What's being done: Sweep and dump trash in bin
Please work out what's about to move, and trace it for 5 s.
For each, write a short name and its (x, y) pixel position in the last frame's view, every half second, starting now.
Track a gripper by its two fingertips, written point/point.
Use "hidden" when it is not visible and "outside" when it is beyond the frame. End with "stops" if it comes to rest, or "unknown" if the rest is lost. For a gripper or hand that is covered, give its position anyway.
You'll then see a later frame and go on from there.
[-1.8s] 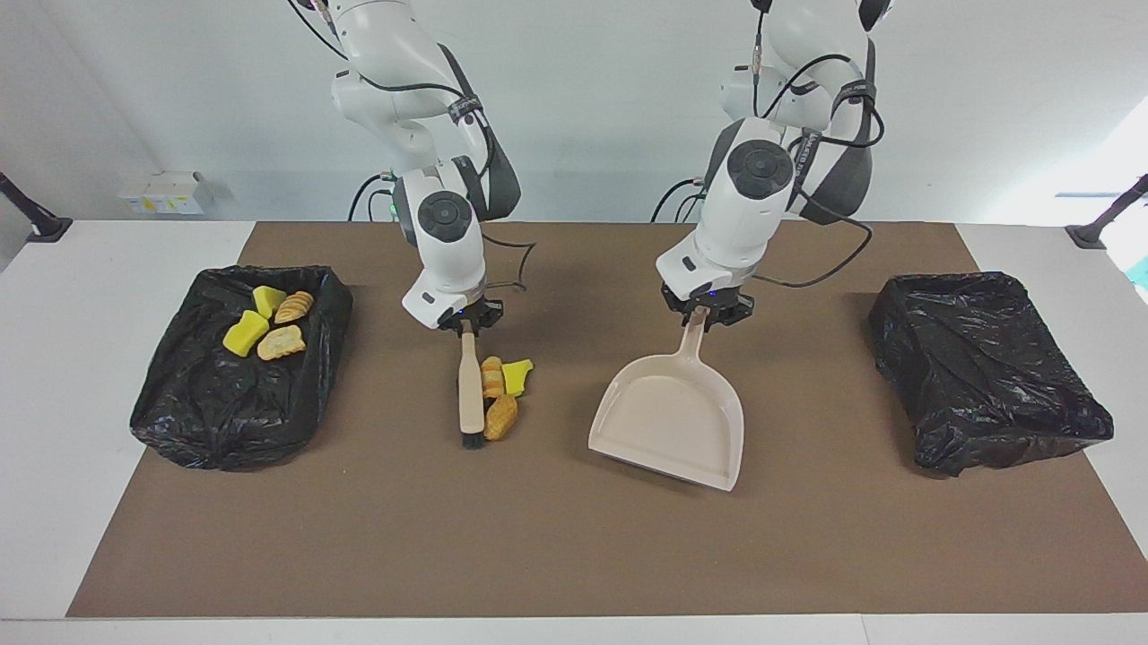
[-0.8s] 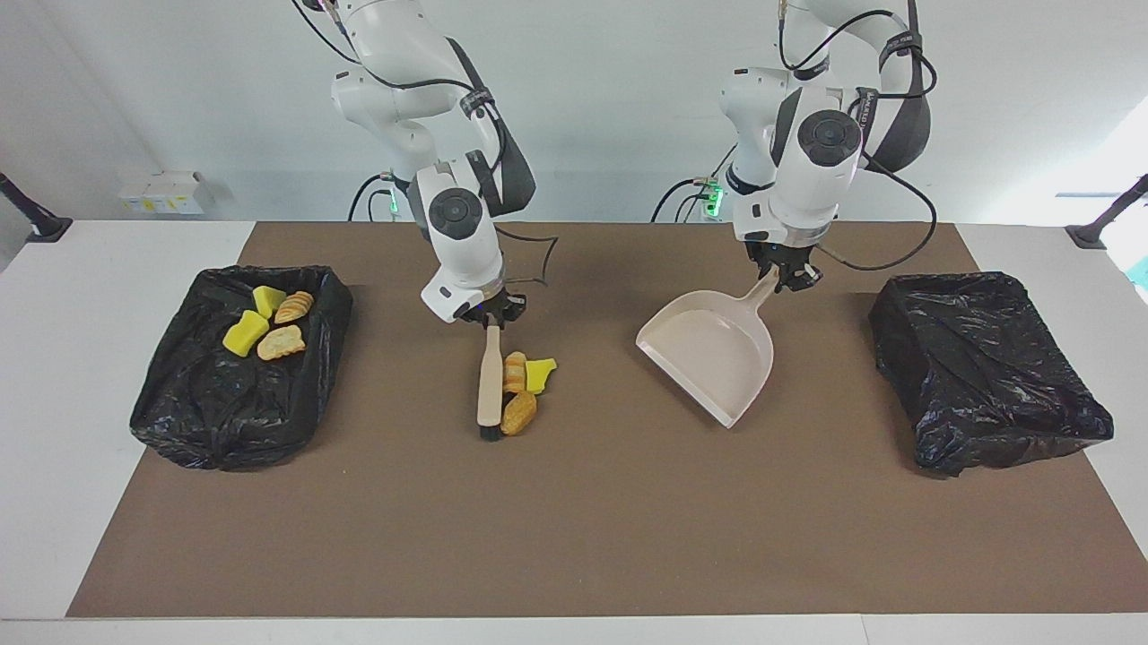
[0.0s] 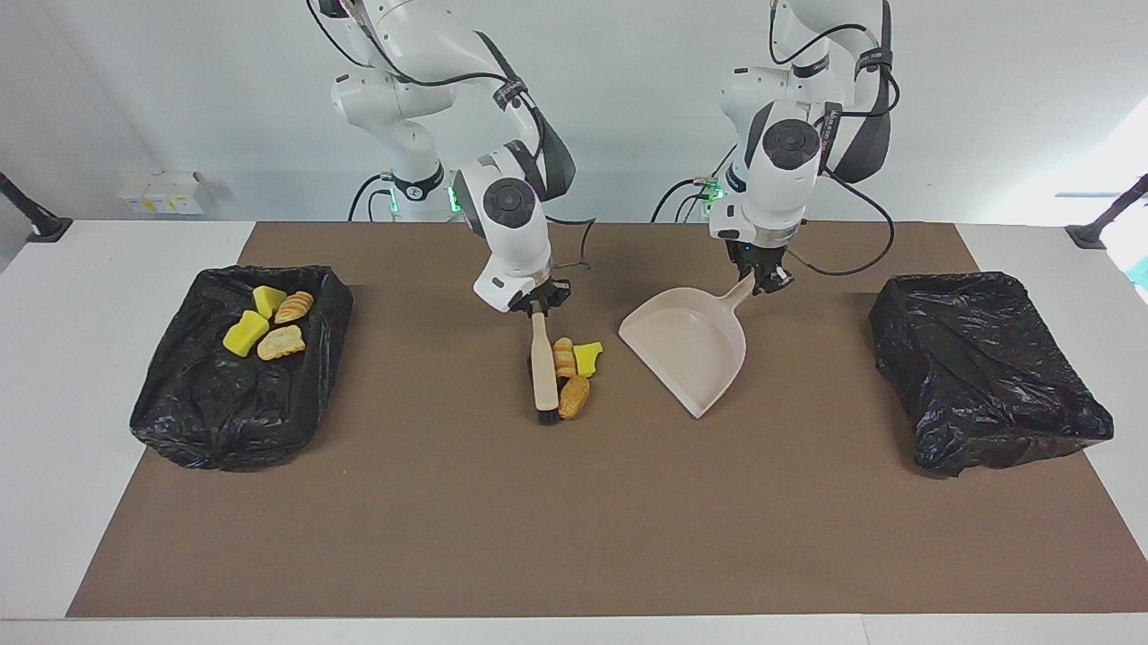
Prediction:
beige hand brush: (543, 366) (587, 358) (629, 337) (633, 321) (604, 326) (591, 357) (601, 391) (633, 371) (633, 359) (628, 347) (597, 373)
yellow and green sponge piece: (587, 358) (633, 350) (663, 341) (670, 336) (671, 338) (673, 342) (674, 344) (674, 344) (682, 342) stops
golden oval bread roll: (574, 396) (617, 392) (646, 395) (655, 401) (656, 404) (658, 407) (660, 407) (662, 408) (645, 405) (625, 402) (624, 399)
ridged croissant piece: (563, 357) (606, 360) (635, 353) (643, 347) (641, 350) (640, 355) (642, 357) (645, 357) (654, 349) stops
robot's left gripper: (745, 282)/(757, 293) (735, 283)/(747, 293) (730, 282)/(742, 292) (730, 282)/(742, 292) (727, 284)/(740, 293) (725, 284)/(739, 292) (725, 285)/(740, 292) (725, 285)/(740, 292) (725, 285)/(740, 292) (725, 285)/(740, 292) (721, 295)/(735, 303)
robot's right gripper: (532, 315)/(544, 313) (570, 311)/(583, 310) (613, 295)/(625, 293) (621, 278)/(633, 273) (570, 269)/(584, 265) (561, 307)/(575, 304) (569, 338)/(582, 335) (595, 324)/(606, 319) (600, 294)/(610, 286) (587, 293)/(598, 286) (548, 324)/(560, 318)

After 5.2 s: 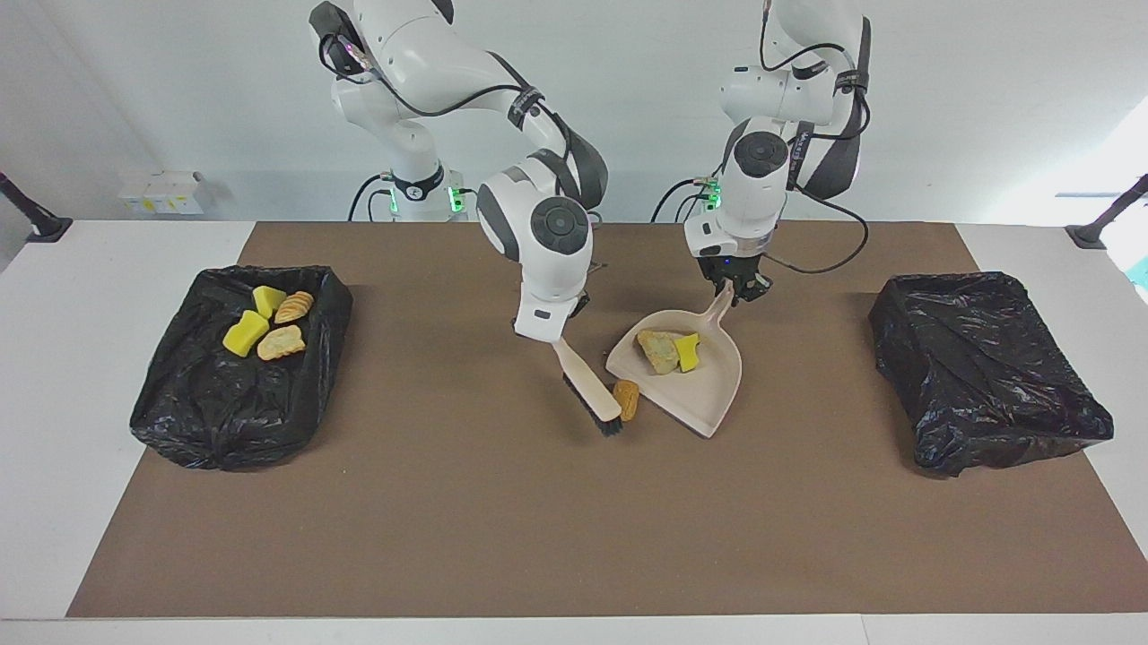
beige hand brush: (587, 383) (595, 392) (640, 356) (633, 352) (575, 350) (570, 313) (590, 283) stops
beige dustpan: (682, 364) (682, 365) (680, 366) (681, 367) (714, 380) (808, 386) (908, 375) (998, 341) (1039, 312) (1067, 292) (1080, 297)
yellow and green sponge piece: (687, 351) (685, 353) (708, 345) (714, 348) (740, 358) (826, 357) (915, 342) (998, 309) (1043, 292) (1069, 288) (1058, 301)
golden oval bread roll: (624, 398) (628, 399) (664, 362) (671, 363) (703, 375) (792, 387) (887, 378) (974, 344) (995, 323) (985, 317) (954, 337)
ridged croissant piece: (658, 349) (657, 351) (678, 345) (683, 347) (708, 357) (790, 363) (878, 353) (962, 319) (1000, 298) (1015, 292) (996, 332)
robot's left gripper: (720, 297)/(734, 304) (720, 298)/(734, 306) (720, 298)/(734, 306) (719, 299)/(733, 307) (739, 306)/(754, 312) (811, 303)/(830, 306) (892, 283)/(912, 285) (975, 249)/(996, 251) (1055, 207)/(1078, 210) (1106, 199)/(1131, 204) (1135, 204)/outside
robot's right gripper: (542, 336)/(554, 330) (548, 347)/(560, 341) (594, 312)/(605, 304) (595, 304)/(606, 297) (537, 299)/(550, 294) (559, 254)/(572, 253) (579, 237)/(591, 237) (576, 244)/(590, 244) (570, 238)/(613, 236) (531, 235)/(580, 228) (462, 243)/(516, 232)

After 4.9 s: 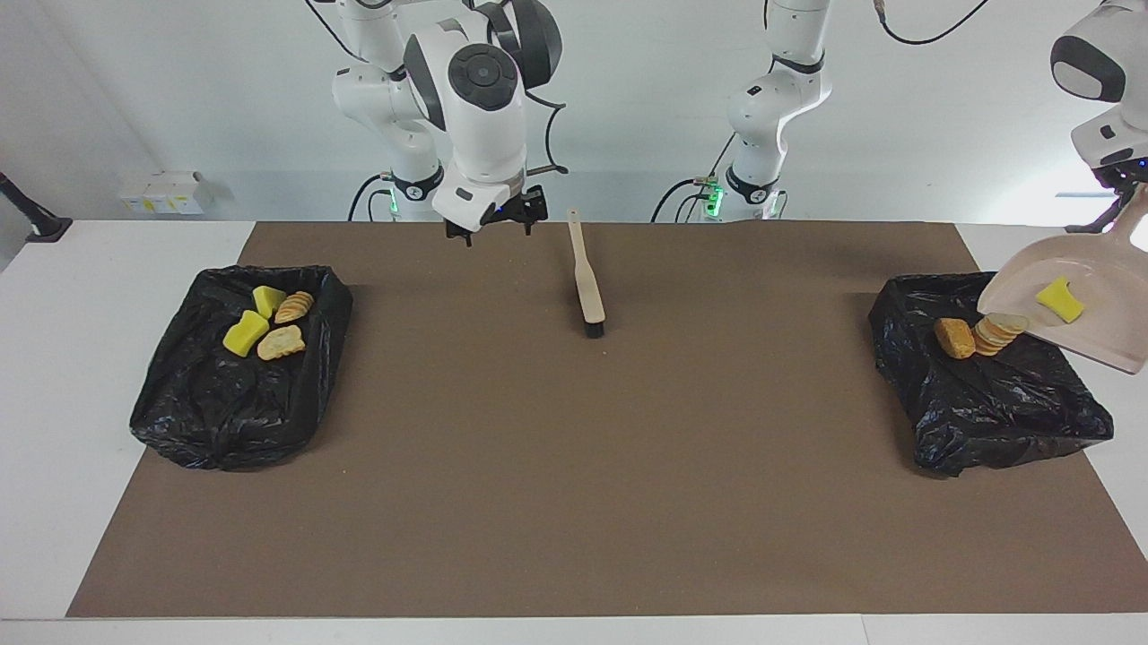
beige dustpan: (1080, 296) (1080, 309) (1071, 318) (1082, 326) (1101, 334) (1086, 341) (1076, 340) (1065, 333) (996, 344) (899, 374) (759, 390)
yellow and green sponge piece: (1060, 299) (1047, 313) (1032, 319) (1039, 324) (1056, 332) (1029, 347) (1003, 365) (1006, 374) stops
ridged croissant piece: (997, 331) (988, 335) (982, 335) (978, 335) (978, 333) (966, 329) (955, 326) (956, 326) hidden (956, 326) (956, 326)
robot's left gripper: (1132, 200)/outside outside outside outside outside outside (1143, 239)/outside outside (1049, 231)/(1077, 237) (895, 270)/(920, 275) (759, 290)/(781, 295)
robot's right gripper: (472, 241)/(525, 231) (418, 251)/(475, 238) (364, 265)/(427, 258) (269, 274)/(336, 276) (250, 266)/(317, 269) (250, 228)/(315, 232) (255, 230)/(320, 234) (255, 230)/(320, 234) (255, 230)/(320, 234) (257, 226)/(322, 229) (259, 217)/(323, 220)

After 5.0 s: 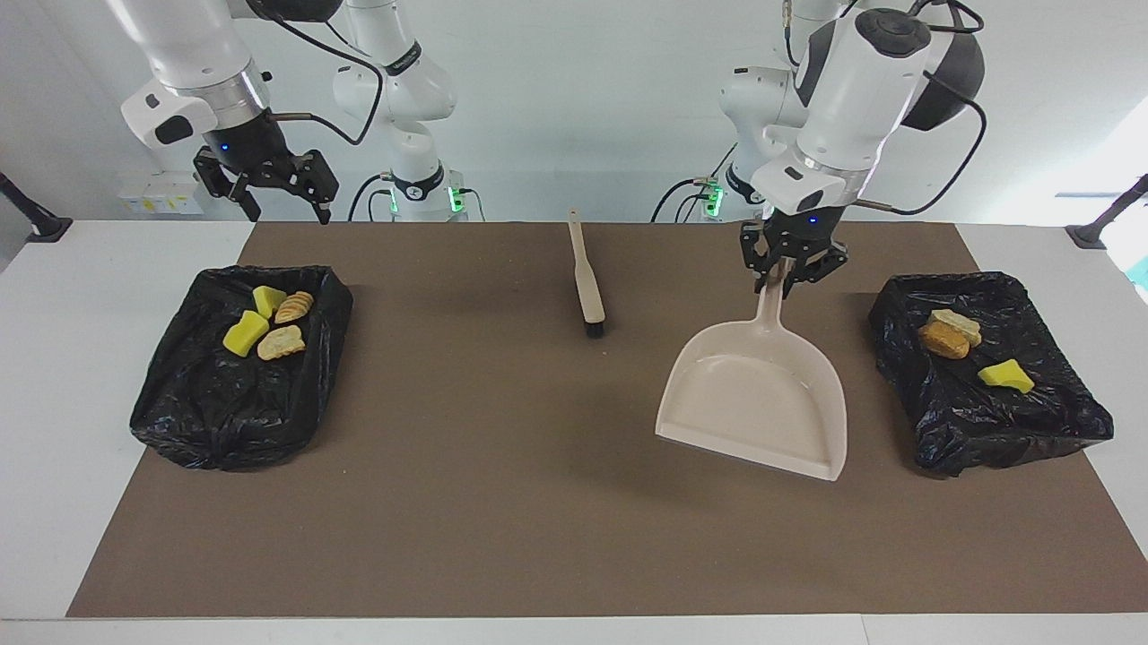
beige dustpan: (757, 391) (640, 424) (606, 432) stops
robot's left gripper: (758, 290)/(779, 295) (646, 333)/(665, 337) (605, 347)/(622, 349) (595, 353)/(612, 353) (593, 352)/(609, 352) (586, 351)/(632, 347) (674, 361)/(722, 349) (794, 317)/(847, 309) (835, 296)/(890, 292) (896, 277)/(953, 277) (915, 229)/(975, 229)

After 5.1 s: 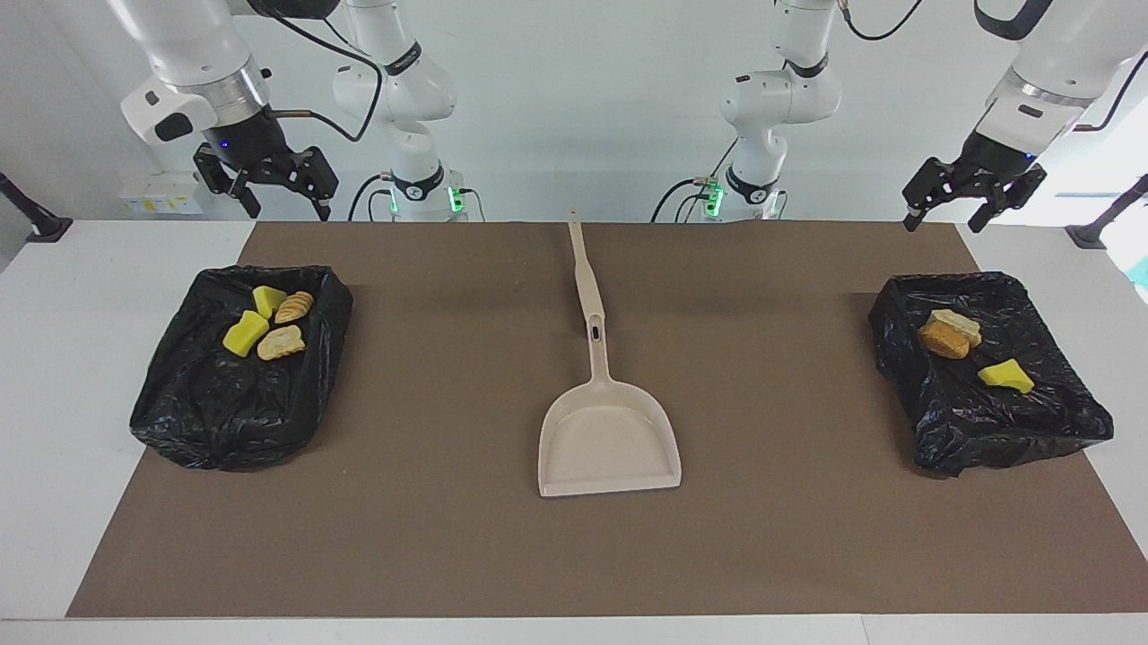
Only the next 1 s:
robot's left gripper: (913, 226)/(973, 227) (908, 206)/(971, 206) (885, 201)/(949, 199)

